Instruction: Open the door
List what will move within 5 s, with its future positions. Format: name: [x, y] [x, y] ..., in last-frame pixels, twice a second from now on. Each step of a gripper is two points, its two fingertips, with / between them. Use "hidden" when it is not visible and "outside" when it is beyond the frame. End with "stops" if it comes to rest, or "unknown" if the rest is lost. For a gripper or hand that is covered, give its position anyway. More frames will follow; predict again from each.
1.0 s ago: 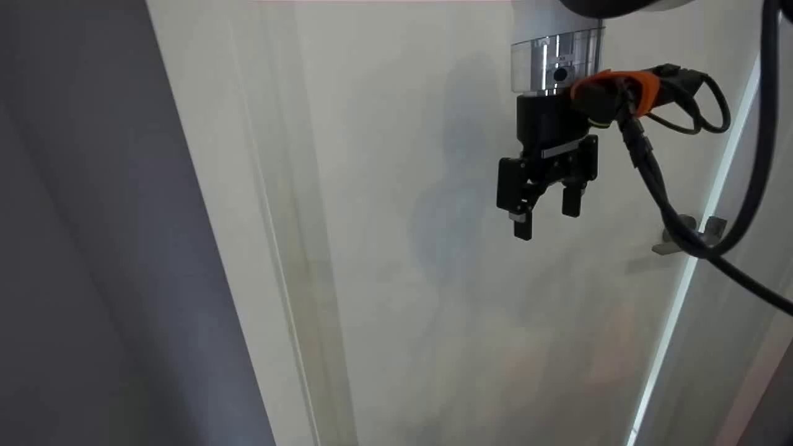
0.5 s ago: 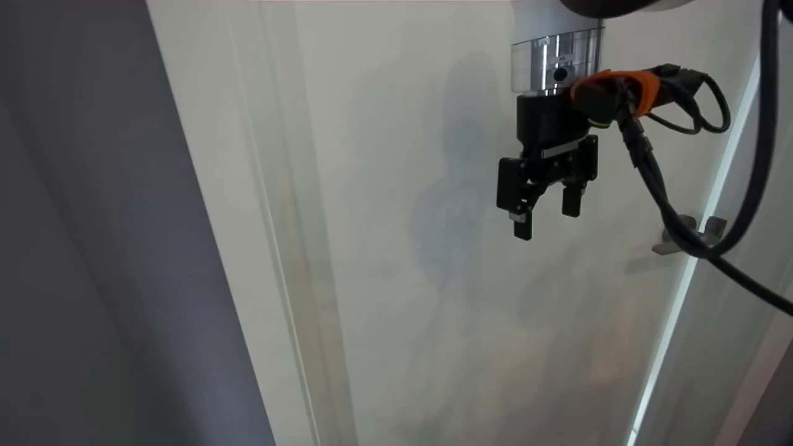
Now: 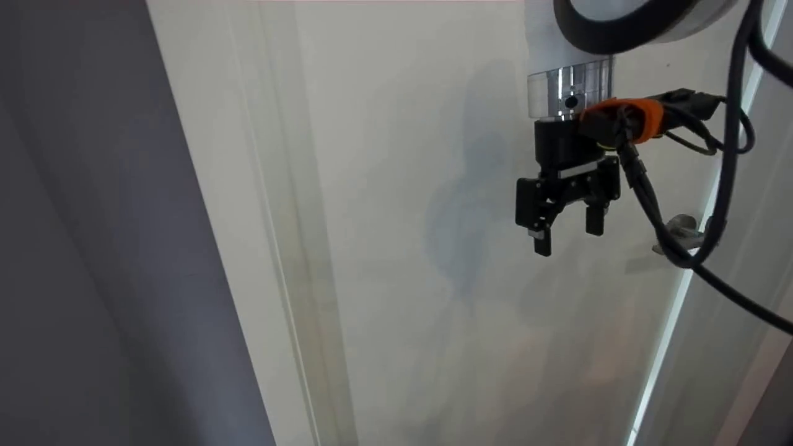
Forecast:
gripper: [592, 234]/[544, 253] [659, 272]/[602, 282] [667, 246]/[609, 245] [672, 244]/[614, 242] [693, 255]/[633, 252] [704, 260]/[644, 251] [706, 259]/[647, 245] [707, 261]/[649, 245] [699, 263]/[652, 248] [684, 259]/[662, 250] [681, 258]/[663, 249]

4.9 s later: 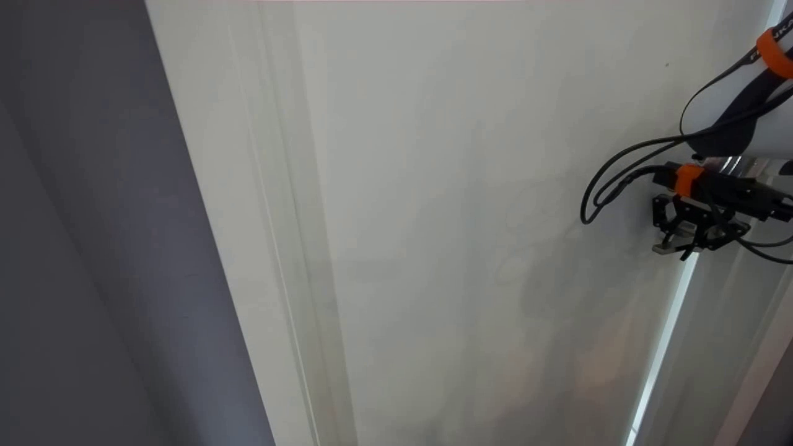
white door with metal lever handle: [497, 211] [493, 211] [486, 209] [479, 209] [470, 208] [464, 208] stops
gripper: [682, 258]/[664, 250] [673, 254]/[656, 245] [658, 246]/[643, 237] [646, 241]/[630, 232] [610, 239]/[574, 221] [603, 235]/[563, 215] [601, 230]/[562, 209] [646, 232]/[601, 212] [696, 208]/[645, 186] [751, 183]/[691, 161] [768, 162]/[706, 140]

